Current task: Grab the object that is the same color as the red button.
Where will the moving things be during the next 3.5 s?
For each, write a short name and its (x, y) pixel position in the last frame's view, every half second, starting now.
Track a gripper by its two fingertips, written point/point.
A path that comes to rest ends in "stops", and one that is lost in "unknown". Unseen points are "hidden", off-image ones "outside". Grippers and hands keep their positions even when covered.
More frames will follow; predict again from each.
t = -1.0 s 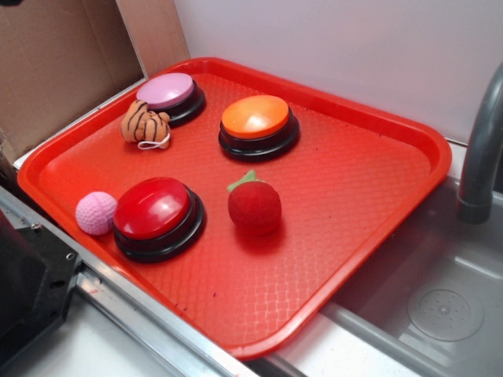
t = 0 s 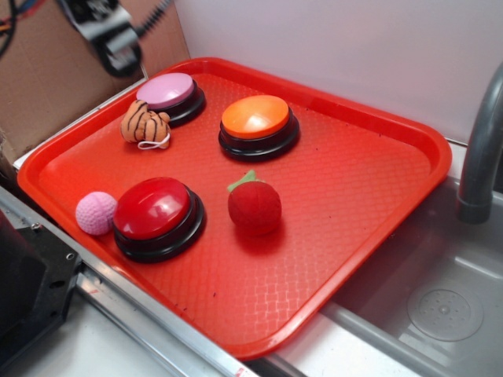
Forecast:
red plush strawberry: (255, 206) (255, 206) (257, 212) (263, 216) (257, 198) (232, 146) (207, 94) (187, 52)
robot's right gripper: (106, 30)/(136, 62) (220, 95)/(239, 141) (253, 156)/(271, 201) (263, 185)/(282, 229) (272, 198)/(286, 232) (271, 198)/(282, 226) (225, 126)/(244, 145) (177, 27)/(203, 33)

